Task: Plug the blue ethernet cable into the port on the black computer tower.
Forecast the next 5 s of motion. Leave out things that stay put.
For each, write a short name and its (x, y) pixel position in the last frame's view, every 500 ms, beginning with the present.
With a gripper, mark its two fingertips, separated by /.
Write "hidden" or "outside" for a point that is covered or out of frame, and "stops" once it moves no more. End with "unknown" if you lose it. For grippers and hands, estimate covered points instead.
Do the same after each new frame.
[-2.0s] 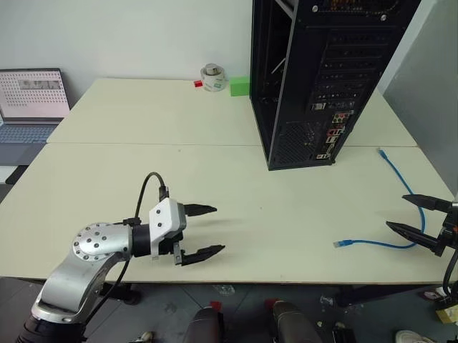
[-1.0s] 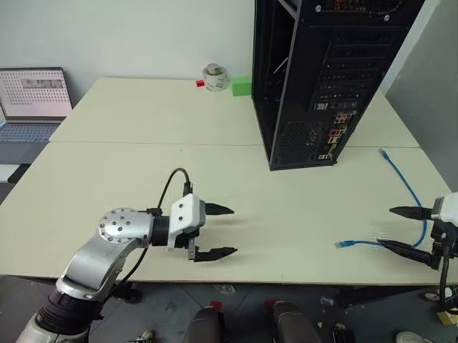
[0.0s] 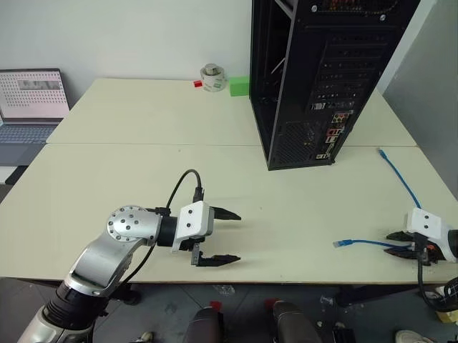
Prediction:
blue ethernet cable: (395, 210) (378, 208) (351, 211) (344, 211) (340, 210) (327, 210) (326, 211) stops
left gripper: (241, 219)/(240, 258) (238, 216)/(239, 254) (234, 213)/(236, 249) (230, 214)/(233, 249) (232, 212)/(236, 246) (244, 203)/(249, 234) (252, 214)/(253, 225) (250, 219)/(251, 227) (258, 209)/(256, 218) (256, 204)/(253, 213) (255, 202)/(253, 212)
right gripper: (386, 237)/(384, 250) (359, 230)/(358, 236) (321, 225)/(320, 233) (301, 221)/(298, 234) (290, 223)/(290, 227) (276, 216)/(276, 219) (273, 216)/(272, 220) (273, 215)/(273, 227) (280, 210)/(277, 232) (264, 205)/(258, 222) (260, 205)/(255, 213)

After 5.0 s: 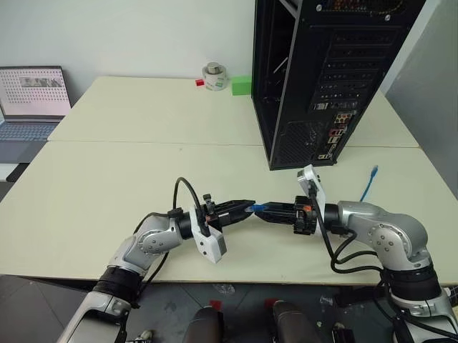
blue ethernet cable: (323, 209) (323, 210) (340, 204) (355, 194) (364, 187) (367, 185) (369, 184) stops
left gripper: (255, 202)/(253, 212) (255, 203)/(254, 215) (249, 182)/(256, 205) (260, 167)/(272, 189) (260, 162)/(274, 182) (265, 157)/(279, 178) (273, 151)/(288, 172) stops
right gripper: (260, 205)/(255, 213) (260, 207)/(256, 213) (297, 183)/(293, 188) (322, 155)/(319, 158) (334, 140)/(331, 143) (338, 137)/(334, 140) (339, 136)/(335, 139) stops

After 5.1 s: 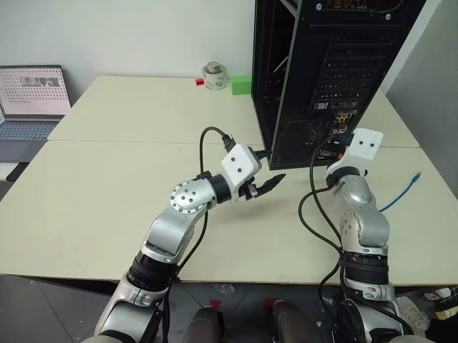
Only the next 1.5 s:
blue ethernet cable: (371, 182) (371, 182) (368, 179) (364, 176)
right gripper: (339, 133)/(336, 136) (338, 133)/(334, 136) (335, 130)/(331, 133) (331, 127)/(328, 130)

